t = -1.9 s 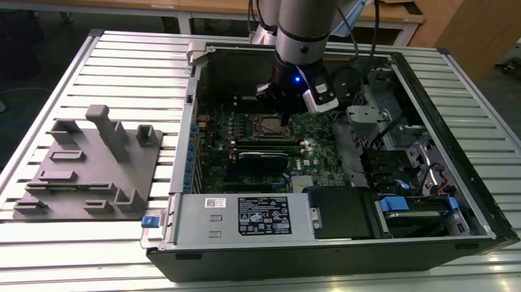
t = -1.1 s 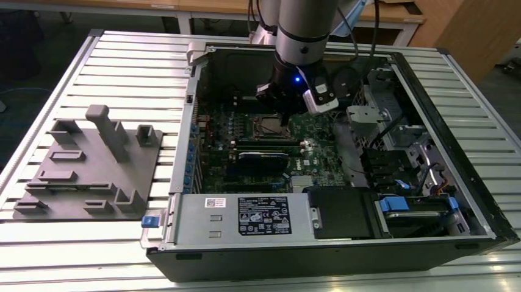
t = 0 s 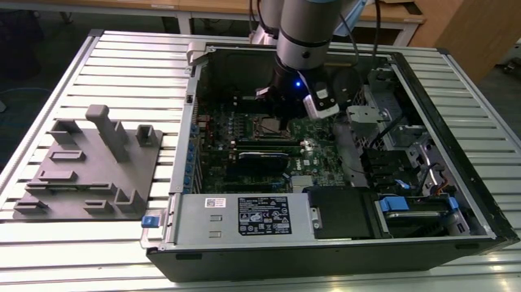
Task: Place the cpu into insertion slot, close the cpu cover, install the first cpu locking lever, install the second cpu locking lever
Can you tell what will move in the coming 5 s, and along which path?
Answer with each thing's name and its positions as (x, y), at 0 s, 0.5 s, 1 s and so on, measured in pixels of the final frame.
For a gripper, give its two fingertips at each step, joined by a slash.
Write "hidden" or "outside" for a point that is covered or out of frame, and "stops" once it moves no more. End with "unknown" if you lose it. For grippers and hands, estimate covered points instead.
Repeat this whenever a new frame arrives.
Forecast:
gripper: (282, 133)/(282, 133) (281, 135)/(281, 135) (281, 137)/(280, 137) (280, 139)/(280, 139) (276, 140)/(275, 140) (270, 140)/(269, 140) (265, 141)/(264, 141) (262, 141)/(262, 141) stops

